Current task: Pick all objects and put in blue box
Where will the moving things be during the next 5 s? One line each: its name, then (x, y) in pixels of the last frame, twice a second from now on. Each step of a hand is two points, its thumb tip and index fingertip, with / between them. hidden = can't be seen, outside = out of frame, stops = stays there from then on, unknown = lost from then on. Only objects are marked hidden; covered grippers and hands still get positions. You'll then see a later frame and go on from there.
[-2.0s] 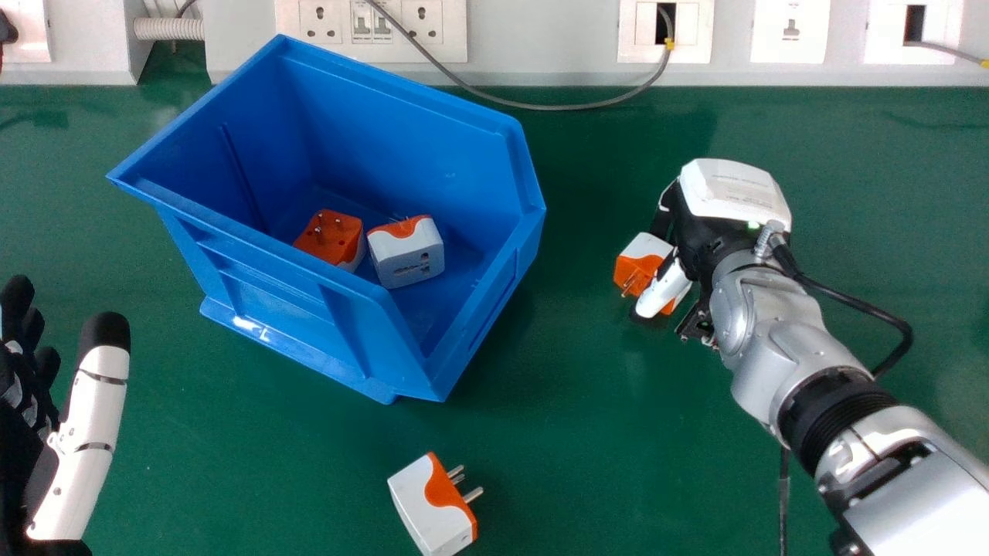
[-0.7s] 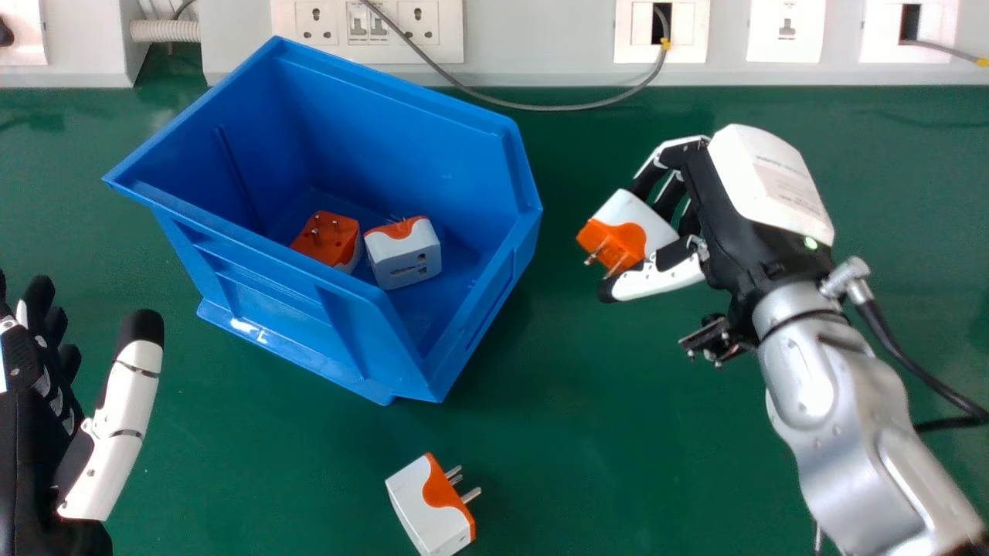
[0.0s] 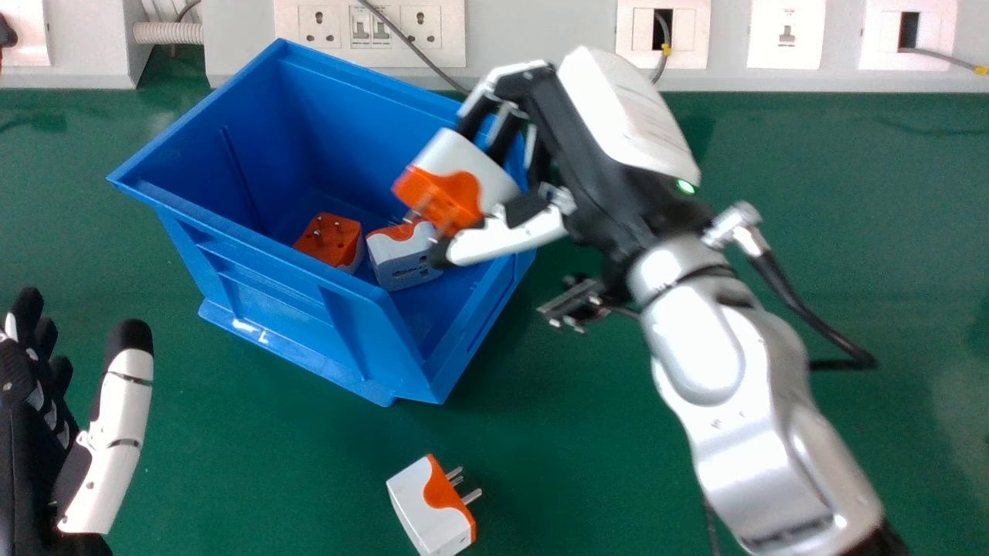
white and orange plug adapter: (454, 185) (364, 199) (378, 281) (383, 291) stops
white and orange plug adapter: (433, 505) (433, 505) (433, 505) (433, 505) (433, 505) (433, 505) (433, 505) (433, 505) (430, 501) (426, 495) (422, 488)
left robot hand: (133, 327)/(28, 293) (133, 333)/(29, 302) (132, 339)/(24, 309) (139, 325)/(40, 293) (157, 327)/(29, 290) (172, 334)/(18, 291) (178, 340)/(22, 291) (183, 345)/(25, 292) (181, 347)/(22, 292) (173, 346)/(14, 291) (165, 344)/(6, 290)
right robot hand: (436, 256)/(465, 127) (365, 251)/(374, 151) (352, 249)/(360, 173) (325, 212)/(334, 107) (447, 324)/(468, 186) (535, 435)/(554, 286) (512, 485)/(505, 358) (488, 535)/(457, 429) (464, 554)/(423, 449) (439, 554)/(400, 435) (414, 554)/(377, 422)

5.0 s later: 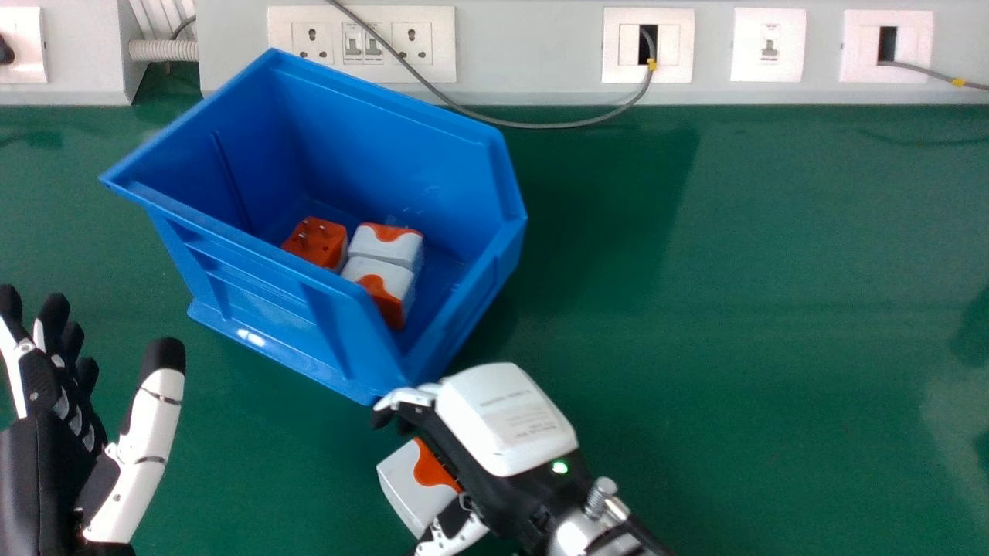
white and orange plug adapter: (422, 488) (420, 483) (428, 480) (475, 475) (543, 422) (537, 329) (455, 267) (373, 205) (365, 187) (376, 193) (387, 209)
left robot hand: (165, 344)/(6, 290) (163, 335)/(2, 280) (165, 330)/(4, 275) (175, 330)/(16, 276) (187, 327)/(31, 273) (193, 332)/(37, 275) (192, 342)/(36, 287) (190, 353)/(36, 299) (185, 358)/(30, 306) (187, 350)/(32, 297) (196, 333)/(38, 278)
right robot hand: (414, 554)/(377, 422) (408, 553)/(380, 436) (411, 553)/(392, 445) (449, 549)/(440, 438) (507, 496)/(510, 380) (500, 403)/(504, 287) (432, 342)/(421, 231) (364, 281)/(338, 175) (352, 263)/(331, 156) (371, 252)/(355, 128) (403, 240)/(387, 86)

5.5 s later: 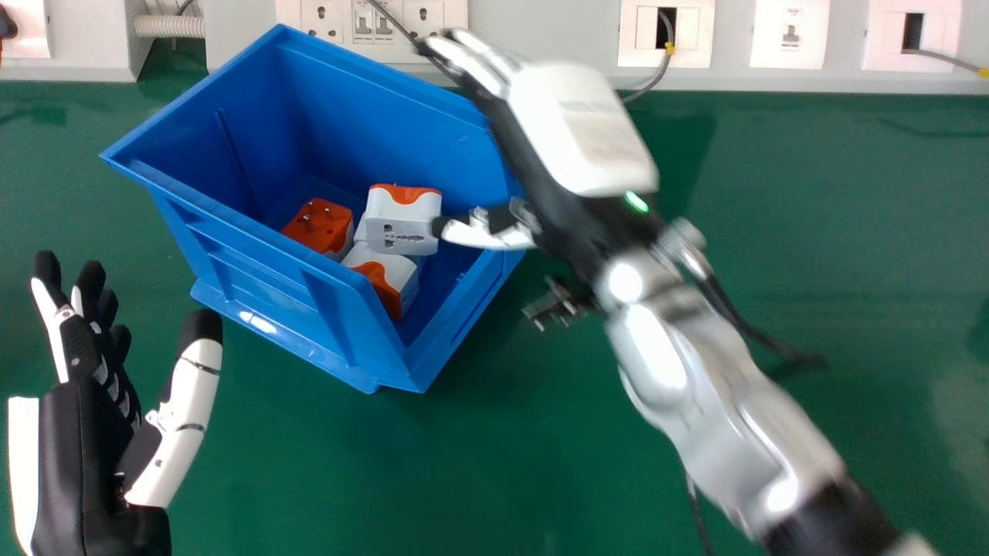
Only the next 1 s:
left robot hand: (204, 317)/(45, 258) (205, 310)/(50, 250) (206, 300)/(53, 240)
right robot hand: (434, 227)/(419, 45) (612, 254)/(666, 141) (768, 259)/(796, 197)

